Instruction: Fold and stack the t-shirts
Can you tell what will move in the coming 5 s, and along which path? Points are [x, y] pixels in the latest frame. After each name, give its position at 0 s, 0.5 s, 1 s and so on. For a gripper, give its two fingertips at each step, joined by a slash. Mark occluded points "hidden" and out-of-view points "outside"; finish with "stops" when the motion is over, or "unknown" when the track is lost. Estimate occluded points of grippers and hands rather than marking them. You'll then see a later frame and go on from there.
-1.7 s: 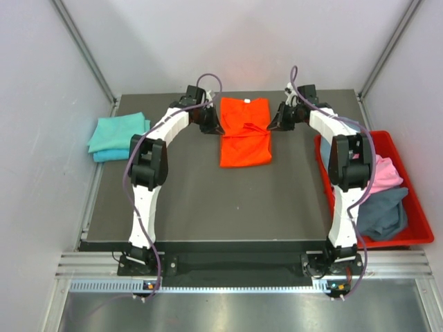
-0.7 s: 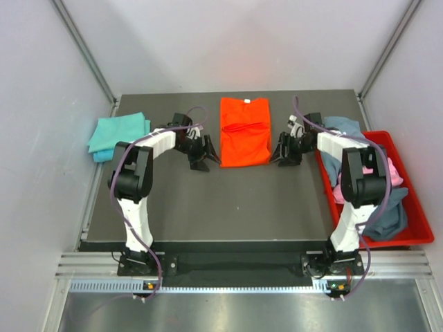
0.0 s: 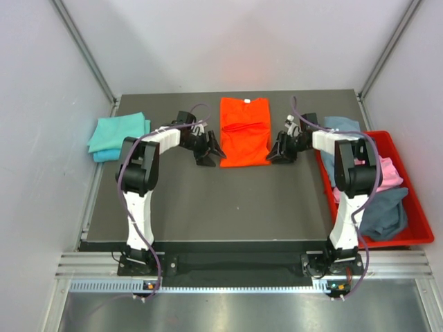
orange t-shirt: [245, 132] [245, 132] [245, 134] [247, 141] [249, 147] [249, 149] [249, 149] [249, 147] [251, 148] [253, 148] [256, 144]
robot's left gripper: [216, 165]/[226, 157] [221, 167]/[224, 165] [222, 165]/[222, 165] [220, 159]/[220, 159] [220, 170]/[220, 170] [220, 172]/[220, 172] [220, 173]/[220, 173] [219, 172]/[219, 172] [221, 169]/[221, 169] [229, 148]/[229, 148] [235, 125]/[235, 125]
robot's right gripper: [266, 160]/[272, 163] [265, 161]/[268, 162] [268, 161]/[268, 161] [271, 167]/[274, 168] [268, 193]/[275, 198] [259, 190]/[266, 194] [259, 188]/[263, 191] [267, 186]/[267, 186] [272, 173]/[272, 173] [272, 166]/[272, 166] [278, 137]/[278, 137]

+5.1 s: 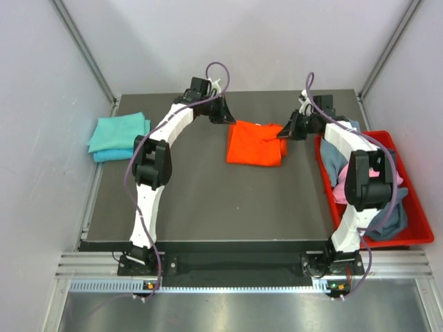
orange t-shirt: [256, 143] [253, 142] [253, 145] [254, 148] [255, 157] [257, 169] [257, 170] [258, 171] [256, 162] [256, 160] [260, 170]
robot's left gripper: [236, 123]/[236, 123] [233, 123]/[233, 123] [228, 144]/[228, 144] [227, 154]/[227, 154] [225, 164]/[225, 164] [226, 189]/[226, 189] [230, 195]/[230, 195] [229, 193]/[229, 193] [227, 185]/[227, 185] [218, 167]/[227, 163] [234, 150]/[239, 148]
robot's right gripper: [277, 137]/[278, 137] [273, 135]/[273, 135] [269, 155]/[269, 155] [273, 166]/[273, 166] [275, 188]/[275, 188] [272, 211]/[277, 215] [268, 214]/[278, 224] [268, 208]/[273, 214] [272, 184]/[272, 184] [274, 188]/[275, 188] [279, 196]/[292, 201]

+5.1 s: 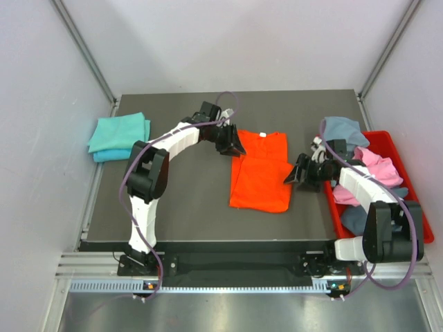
robot's left gripper: [240, 155]/[245, 153] [242, 156]/[247, 154] [242, 158]/[246, 156] [244, 160]/[248, 158] [246, 161]/[246, 161] [245, 159]/[245, 159] [245, 159]/[245, 159] [244, 157]/[244, 157] [241, 155]/[241, 155] [233, 155]/[233, 155] [225, 157]/[235, 153]
robot's right gripper: [285, 182]/[297, 188] [291, 171]/[302, 177] [289, 165]/[300, 171] [289, 161]/[299, 167] [287, 162]/[297, 167] [286, 173]/[295, 177] [288, 171]/[291, 173] [288, 165]/[288, 165] [279, 161]/[279, 161] [277, 154]/[277, 154] [278, 155]/[288, 159]

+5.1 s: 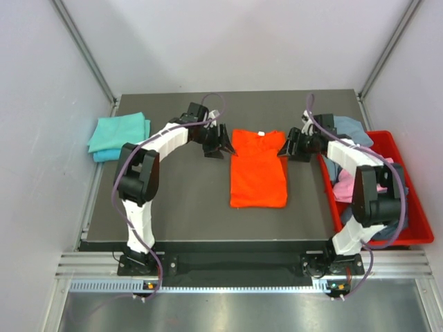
orange t-shirt: [259, 169] [259, 169] [259, 169] [259, 169] [259, 169] [259, 169] [260, 166] [261, 161] [258, 154] [259, 149] [260, 145]
robot's left gripper: [224, 157]/[235, 153] [215, 194]/[226, 185] [225, 199]/[235, 192] [227, 207]/[236, 201] [232, 207]/[237, 203] [235, 205]/[235, 205] [239, 182]/[239, 182] [237, 176]/[237, 176] [234, 145]/[234, 145] [238, 135]/[238, 135] [237, 128]/[238, 128]
robot's right gripper: [279, 155]/[289, 159] [279, 206]/[288, 213] [279, 202]/[285, 207] [280, 201]/[285, 205] [282, 202]/[285, 205] [283, 204]/[283, 204] [283, 190]/[284, 191] [286, 182]/[286, 182] [281, 150]/[282, 150] [279, 136]/[279, 136] [277, 128]/[278, 129]

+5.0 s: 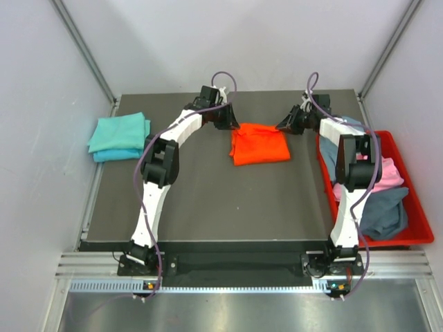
orange t-shirt: [260, 145] [260, 145] [260, 145] [260, 145] [260, 144] [206, 127] [155, 129] [140, 126] [133, 126] [128, 128] [124, 129]
robot's left gripper: [235, 128]/[239, 127] [222, 132]/[237, 128] [224, 150]/[237, 144] [237, 152]/[240, 150] [240, 148]/[240, 148] [199, 122]/[199, 122] [145, 122]/[145, 122] [130, 114]/[130, 114] [117, 117]/[117, 117] [103, 121]/[103, 121] [97, 129]/[97, 129]
robot's right gripper: [277, 128]/[279, 129] [274, 119]/[282, 125] [270, 133]/[277, 139] [268, 140]/[275, 146] [269, 139]/[277, 146] [285, 118]/[298, 120] [287, 132]/[300, 134] stops

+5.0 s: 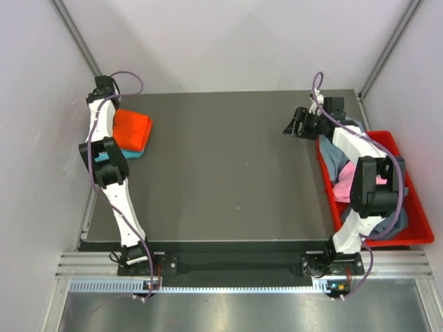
robot's left gripper: [97, 129]/[97, 129] [93, 131]/[93, 131] [86, 115]/[109, 120] [139, 87]/[162, 88] [166, 120]/[183, 117] [154, 134]/[170, 130] [151, 128]/[167, 123] [157, 114]/[174, 112] [154, 138]/[172, 139] [145, 138]/[164, 141] [149, 137]/[167, 139]
robot's right gripper: [285, 132]/[297, 135] [284, 133]/[297, 136] [284, 133]/[296, 136] [293, 129]/[314, 131] [305, 124]/[329, 124] [305, 129]/[328, 128] [304, 128]/[327, 128] [307, 129]/[331, 128] [306, 129]/[331, 128] [304, 129]/[328, 127] [303, 128]/[327, 127]

